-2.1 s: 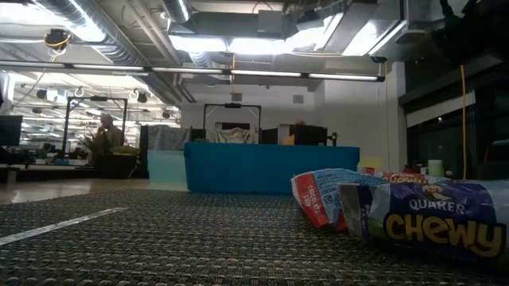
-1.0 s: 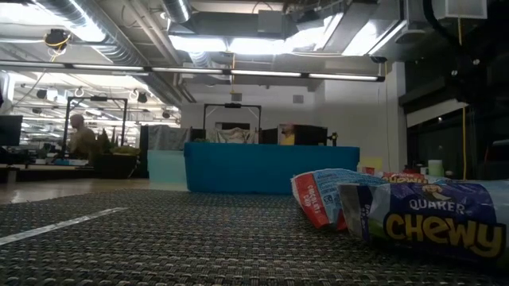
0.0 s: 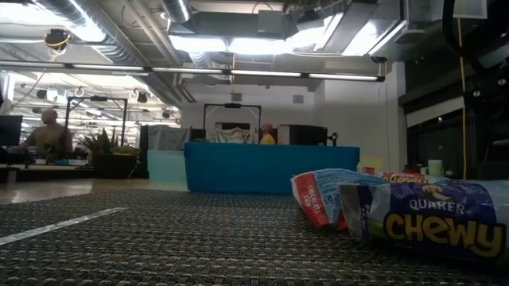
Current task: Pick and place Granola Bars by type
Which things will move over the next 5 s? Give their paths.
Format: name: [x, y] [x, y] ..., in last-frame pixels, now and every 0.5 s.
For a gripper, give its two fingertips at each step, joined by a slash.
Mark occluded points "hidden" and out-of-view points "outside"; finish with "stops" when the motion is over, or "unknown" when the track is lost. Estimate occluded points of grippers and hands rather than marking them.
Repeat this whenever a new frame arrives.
dark blue granola bar: hidden hidden hidden [493, 56] [442, 53] [373, 54] [330, 59] [306, 92] [298, 121] hidden hidden
robot's right gripper: outside outside outside outside [420, 58]/[420, 62] [362, 51]/[362, 55] [317, 55]/[317, 58] [290, 82]/[289, 85] [283, 115]/[282, 117] [289, 147]/[288, 148] [292, 165]/[291, 166]

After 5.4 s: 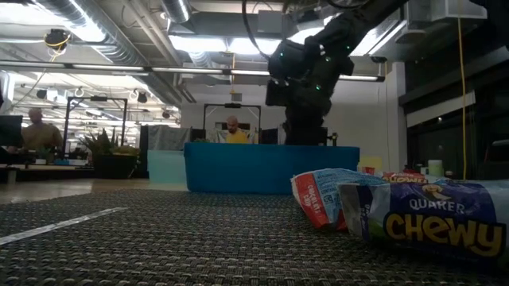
purple Chewy granola bar: [434, 221] [434, 221] [434, 221] [434, 221] [434, 221] [434, 221] [434, 221] [434, 221] [447, 211] [468, 195] [473, 134]
robot's right gripper: [282, 154]/[281, 157] [290, 114]/[289, 120] [333, 43]/[324, 55] outside outside outside outside outside outside outside outside

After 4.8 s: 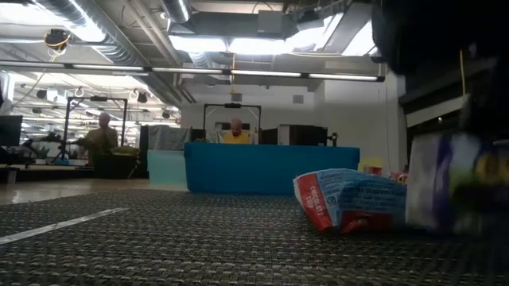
purple Chewy granola bar: [481, 185] [461, 56] [386, 5] [326, 47] [316, 66] [288, 92] [279, 119] [277, 146] hidden hidden hidden
robot's right gripper: outside [480, 31]/[475, 34] outside [329, 46]/[329, 48] [320, 70]/[319, 71] [286, 88]/[286, 89] [280, 139]/[280, 140] [282, 151]/[282, 152] [292, 168]/[292, 169] [282, 148]/[286, 153] [314, 77]/[317, 82]

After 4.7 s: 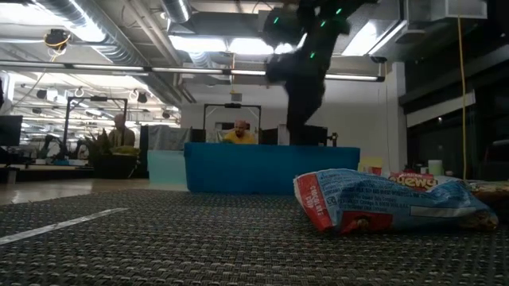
robot's left gripper: outside outside [247, 8]/outside [298, 64]/[314, 43] [336, 108]/[366, 83] [301, 163]/[333, 155] [306, 187]/[341, 179] [317, 187]/[353, 175] [312, 204]/[346, 196] [330, 172]/[336, 169] [318, 23]/[321, 19]
robot's right gripper: [288, 127]/[292, 131] [341, 51]/[342, 58] outside outside outside outside outside outside stops

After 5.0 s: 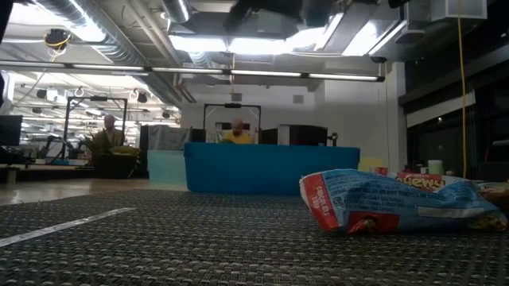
blue-wrapped granola bar: [306, 11] [245, 5] [211, 21] [199, 49] [193, 73] [191, 103] [190, 133] [185, 151] [183, 160] hidden hidden
robot's left gripper: [318, 23]/[321, 19] [280, 6]/[283, 3] [222, 38]/[225, 37] [210, 56]/[211, 55] [195, 73]/[196, 73] [196, 110]/[197, 110] [194, 139]/[196, 139] [189, 152]/[190, 153] [183, 161]/[184, 161] [183, 160]/[186, 161] [198, 136]/[201, 137]
robot's right gripper: outside outside outside outside outside/[376, 0] outside outside outside/[382, 8] stops

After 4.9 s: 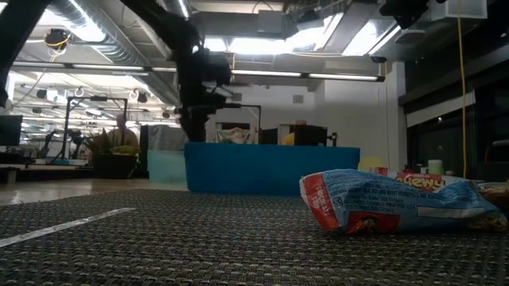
blue and red chocolate chip granola bar: [400, 203] [400, 203] [400, 203] [400, 203] [400, 203] [400, 203] [400, 203] [400, 203] [399, 204] [398, 175] [406, 57]
robot's left gripper: [194, 144]/[197, 145] [217, 95]/[219, 95] [230, 46]/[228, 42] outside outside outside [350, 53]/[362, 10] [356, 150]/[385, 132] [348, 206]/[383, 209] [340, 208]/[350, 209] outside
robot's right gripper: outside/[382, 8] outside/[382, 8] outside/[382, 8] outside/[382, 9] [406, 15]/[398, 23] [412, 10]/[402, 18] [419, 4]/[407, 14] outside/[413, 9] [428, 2]/[415, 12] [430, 5]/[417, 14] [437, 5]/[423, 15]

